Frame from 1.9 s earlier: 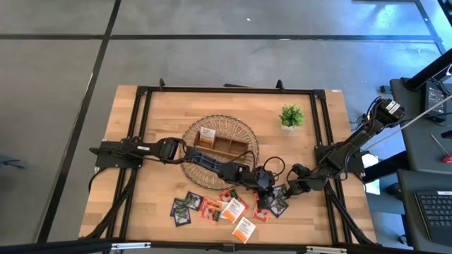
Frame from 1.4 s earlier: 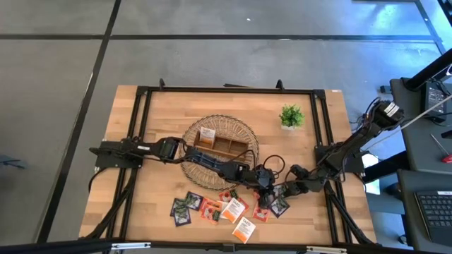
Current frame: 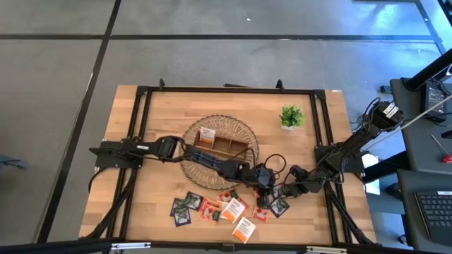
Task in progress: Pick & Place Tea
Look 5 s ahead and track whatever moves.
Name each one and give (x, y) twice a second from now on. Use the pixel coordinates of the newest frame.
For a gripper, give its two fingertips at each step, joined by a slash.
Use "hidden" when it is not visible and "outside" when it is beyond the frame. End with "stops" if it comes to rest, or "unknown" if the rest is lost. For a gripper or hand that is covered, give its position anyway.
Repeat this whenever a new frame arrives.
dark purple tea packet: (278, 191) (277, 193) (269, 183) (262, 169) (254, 155) (246, 141) (243, 140) (241, 139) (240, 142) stops
robot's left gripper: (274, 188)/(274, 193) (279, 183)/(279, 188) (282, 162)/(282, 169) (261, 168)/(260, 174) (241, 176)/(240, 183) (227, 174)/(227, 182) (220, 178)/(220, 186) stops
robot's right gripper: (287, 196)/(287, 195) (285, 198)/(285, 198) (276, 189)/(276, 189) (273, 159)/(273, 158) (268, 147)/(268, 146) (253, 141)/(253, 141) (248, 137)/(248, 137) (247, 138)/(247, 137) (247, 138)/(247, 138) (247, 144)/(247, 143) (247, 143)/(248, 140)

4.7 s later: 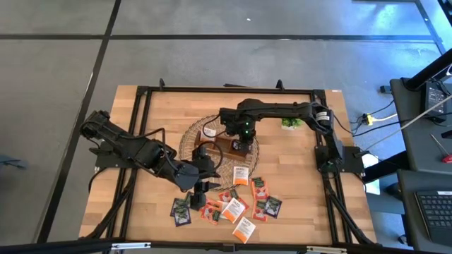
robot's left gripper: (220, 178)/(220, 185) (222, 171)/(223, 179) (248, 188)/(247, 195) (267, 191)/(265, 197) (269, 206)/(269, 212) (266, 218)/(266, 224) (266, 212)/(267, 218) (266, 211)/(267, 217) (267, 209)/(267, 215) (267, 209)/(267, 214) (271, 206)/(271, 212)
robot's right gripper: (246, 144)/(247, 142) (252, 142)/(253, 138) (268, 175)/(269, 171) (278, 194)/(280, 190) (280, 194)/(283, 188) (277, 195)/(278, 189) (278, 201)/(279, 195) (277, 205)/(280, 200) (278, 205)/(279, 200) (279, 204)/(279, 203) (277, 205)/(277, 205)

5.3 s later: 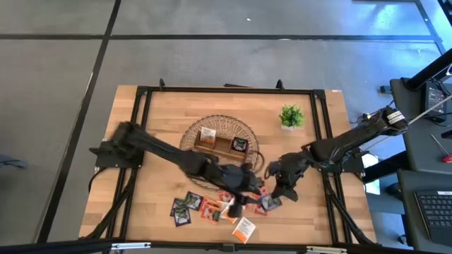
dark purple tea packet: (270, 202) (256, 176) (242, 149) stops
robot's left gripper: (261, 197)/(259, 204) (224, 174)/(221, 182) (206, 165)/(203, 173) (205, 164)/(202, 172) (205, 164)/(203, 172) (205, 164)/(203, 172) (205, 164)/(203, 172) (204, 164)/(202, 171) (207, 170)/(206, 177) (213, 184)/(212, 191) (234, 198)/(233, 205)
robot's right gripper: (272, 198)/(272, 198) (257, 150)/(257, 150) (241, 139)/(241, 139) (243, 141)/(243, 141) (242, 141)/(242, 141) (242, 142)/(243, 140) (240, 142)/(240, 139) (237, 143)/(238, 140) (236, 173)/(236, 169) (241, 188)/(241, 184) (255, 191)/(257, 188)

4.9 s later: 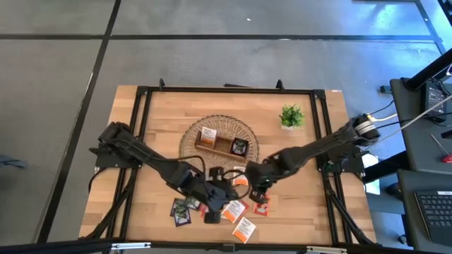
robot's left gripper: (229, 195)/(229, 203) (237, 192)/(237, 200) (237, 190)/(237, 197) (235, 188)/(235, 195) (235, 186)/(235, 193) (235, 184)/(235, 191) (236, 183)/(236, 190) (231, 180)/(231, 187) (231, 180)/(232, 187) (236, 179)/(239, 184) (235, 176)/(238, 180)
robot's right gripper: (253, 190)/(254, 187) (247, 191)/(248, 189) (246, 184)/(251, 182) (244, 191)/(249, 189) (242, 184)/(247, 182) (244, 183)/(247, 181) stops

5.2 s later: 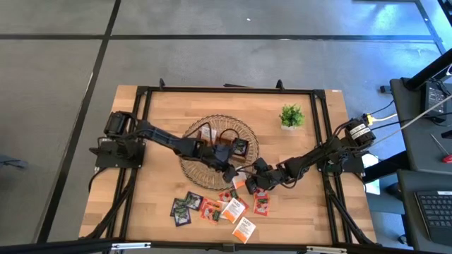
white and orange tea packet: (238, 178) (238, 177) (238, 177) (238, 177) (232, 168) (219, 149) (209, 135) stops
robot's left gripper: (235, 170)/(238, 175) (233, 169)/(236, 173) (233, 172)/(236, 175) (234, 173)/(234, 173) (233, 171)/(233, 171) (207, 137)/(207, 137) (206, 135)/(206, 135) (205, 134)/(205, 134) (204, 131)/(204, 131) (206, 131)/(206, 131) (205, 124)/(206, 127)
robot's right gripper: (247, 181)/(247, 181) (246, 180)/(246, 180) (246, 180)/(246, 180) (246, 180)/(246, 180) (247, 180)/(250, 176) (250, 170)/(254, 167) stops

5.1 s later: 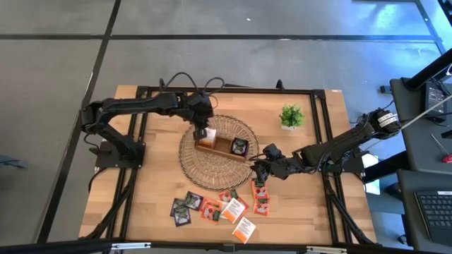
robot's left gripper: (209, 123)/(210, 127) (221, 164)/(220, 168) (227, 200)/(226, 205) (230, 204)/(230, 208) (232, 202)/(232, 207) (231, 200)/(232, 204) (230, 203)/(230, 207) (223, 215)/(222, 219) (222, 215)/(220, 218) (226, 219)/(226, 219) (226, 218)/(226, 218)
robot's right gripper: (250, 168)/(254, 164) (251, 177)/(254, 172) (250, 192)/(251, 185) (247, 208)/(247, 200) (238, 219)/(237, 211) (236, 218)/(236, 214) (234, 217)/(234, 216) (237, 222)/(239, 217) (242, 212)/(246, 200) (240, 205)/(243, 197) (237, 200)/(240, 193)

